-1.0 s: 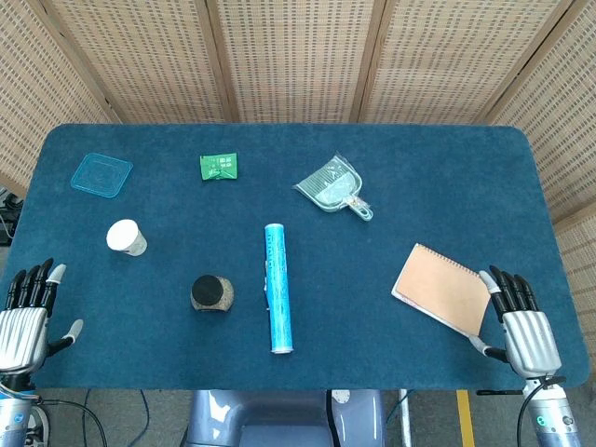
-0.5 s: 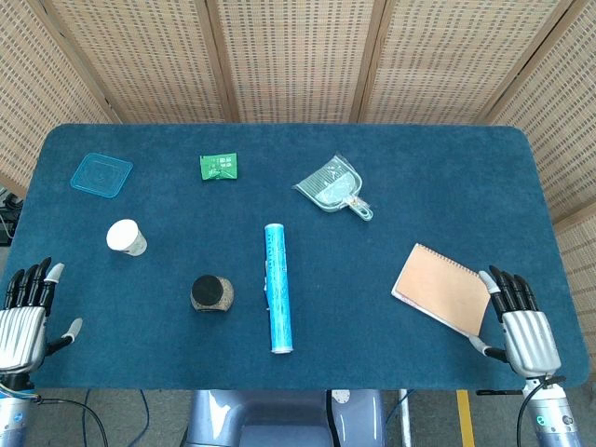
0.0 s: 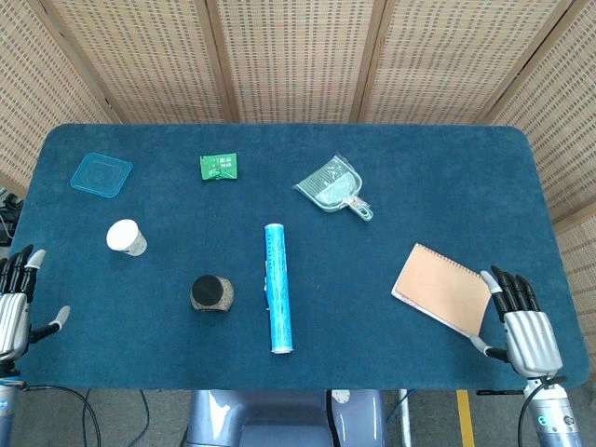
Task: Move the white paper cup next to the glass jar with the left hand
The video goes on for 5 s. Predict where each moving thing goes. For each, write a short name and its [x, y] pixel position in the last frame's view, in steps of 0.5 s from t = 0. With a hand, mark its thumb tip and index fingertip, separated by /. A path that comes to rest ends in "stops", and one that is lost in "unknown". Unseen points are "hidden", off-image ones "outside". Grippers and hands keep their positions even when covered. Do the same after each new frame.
white paper cup: [127, 237] [127, 237] [127, 237] [127, 237] [127, 238] [127, 240] [140, 251] [157, 279] [162, 306] [178, 321] [191, 327]
left robot hand: [67, 308]/[44, 251] [88, 270]/[77, 210] [102, 253]/[100, 199] [112, 255]/[115, 205] [119, 258]/[121, 212] [126, 259]/[128, 219] [137, 268]/[143, 230] [150, 297]/[164, 258] [152, 325]/[171, 286] [166, 339]/[189, 302] [177, 344]/[203, 309]

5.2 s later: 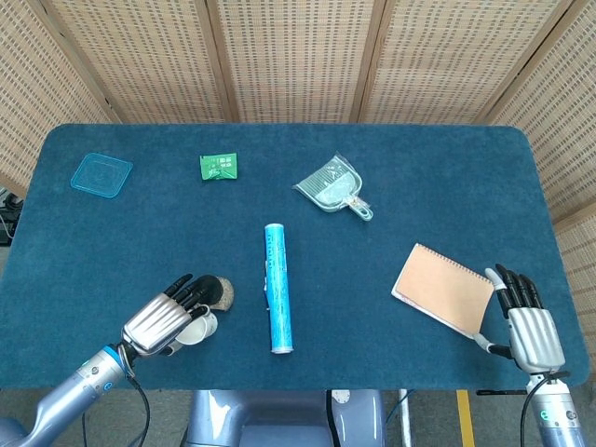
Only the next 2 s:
left robot hand: [181, 344]/[208, 310] [185, 342]/[213, 309] [189, 342]/[217, 311] [189, 341]/[225, 297] [172, 334]/[202, 283]

